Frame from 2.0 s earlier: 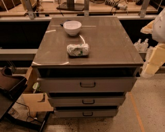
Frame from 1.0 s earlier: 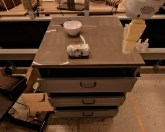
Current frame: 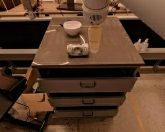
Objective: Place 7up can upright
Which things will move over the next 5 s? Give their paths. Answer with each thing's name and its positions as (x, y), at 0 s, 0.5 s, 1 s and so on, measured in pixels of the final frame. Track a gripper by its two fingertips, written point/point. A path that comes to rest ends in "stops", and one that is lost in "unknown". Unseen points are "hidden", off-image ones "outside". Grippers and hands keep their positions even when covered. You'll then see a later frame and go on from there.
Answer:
gripper with yellow fingers: (94, 52)/(93, 13) (87, 53)/(86, 16) (81, 56)/(80, 20) (74, 59)/(76, 24) (71, 60)/(73, 27) (69, 62)/(71, 29) (70, 63)/(72, 31) (73, 61)/(75, 31) (77, 60)/(77, 30) (80, 59)/(79, 31) (80, 56)/(79, 36)

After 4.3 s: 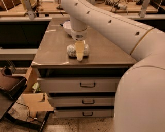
silver and green 7up can: (78, 51) (78, 49) (78, 47) (78, 46) (78, 46) (77, 45) (79, 44) (88, 36) (94, 31) (99, 29) (101, 33)
gripper with yellow fingers: (80, 60)/(79, 30) (80, 57)/(79, 35) (79, 55)/(79, 40) (79, 53)/(79, 43) (79, 54)/(79, 43) (79, 53)/(78, 42) (80, 51)/(80, 40) (89, 44)/(88, 33) (93, 38)/(92, 28) (95, 36)/(95, 27) (96, 40)/(95, 31)

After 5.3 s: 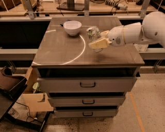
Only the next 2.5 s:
silver and green 7up can: (95, 39) (88, 39) (84, 36) (81, 40) (79, 41) (79, 41)
gripper with yellow fingers: (90, 46)/(90, 37) (82, 45)/(83, 37) (78, 42)/(80, 34) (74, 44)/(76, 37) (73, 46)/(75, 38) (73, 46)/(75, 38)

